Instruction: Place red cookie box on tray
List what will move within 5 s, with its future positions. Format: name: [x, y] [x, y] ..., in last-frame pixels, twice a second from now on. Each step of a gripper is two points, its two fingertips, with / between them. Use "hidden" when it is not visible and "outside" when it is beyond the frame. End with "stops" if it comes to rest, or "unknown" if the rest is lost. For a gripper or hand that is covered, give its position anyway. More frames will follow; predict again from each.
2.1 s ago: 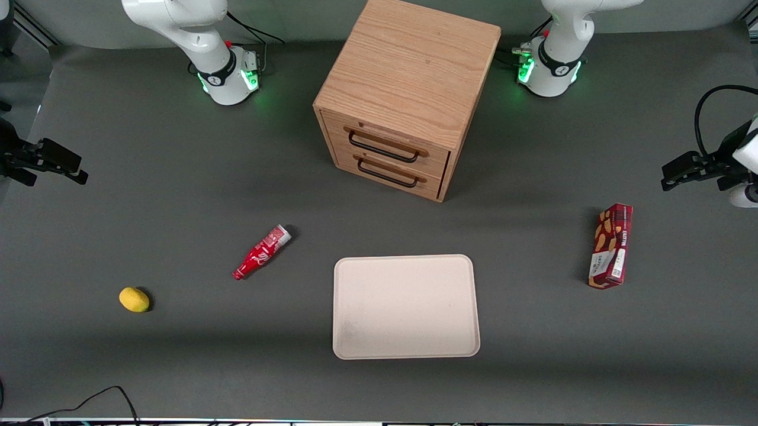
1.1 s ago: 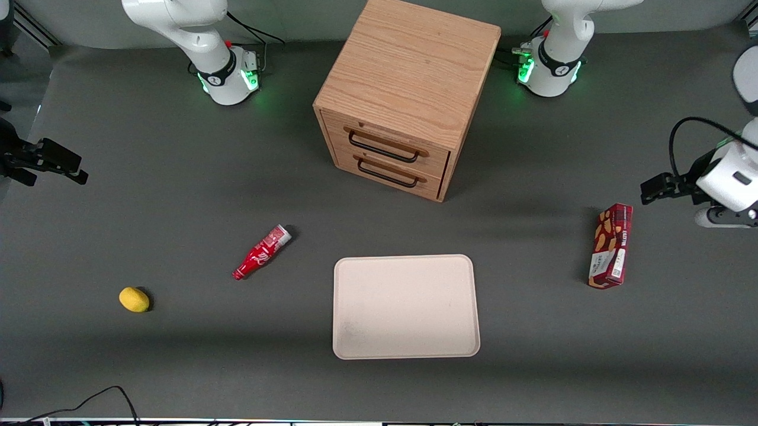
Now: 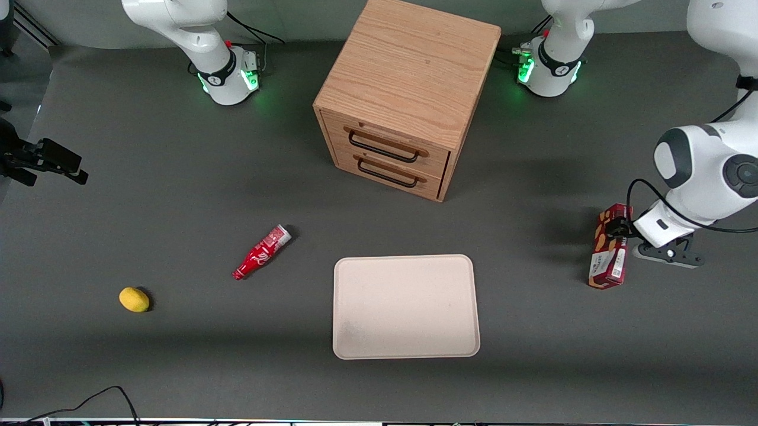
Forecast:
red cookie box: [611, 246] [611, 246] [611, 246] [611, 246] [613, 247] [654, 232] [627, 243] [571, 265] [515, 287] [484, 299] [463, 307]
gripper: [611, 238]/[648, 245] [599, 246]/[634, 255] [599, 247]/[634, 256] [603, 249]/[627, 255] [613, 253]/[616, 254] [649, 243]/[651, 243] [705, 224]/[709, 225] [628, 243]/[631, 243] [519, 286]/[522, 286] [471, 316]/[474, 316] [463, 316]/[465, 316]

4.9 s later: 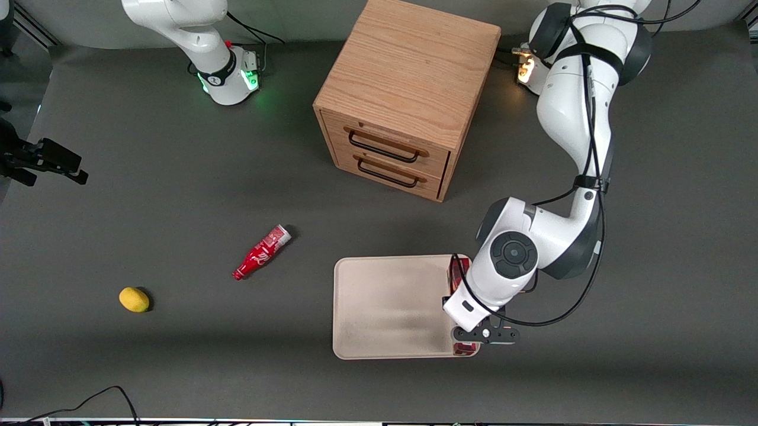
gripper: [463, 314]/[465, 314] [460, 318]/[462, 318] [452, 320]/[467, 321] [443, 319]/[478, 319] [446, 320]/[482, 320] [495, 305]/[537, 305] [569, 276]/[616, 278] [651, 248]/[701, 249] [671, 221]/[723, 222] [688, 218]/[743, 218] [679, 211]/[733, 212]

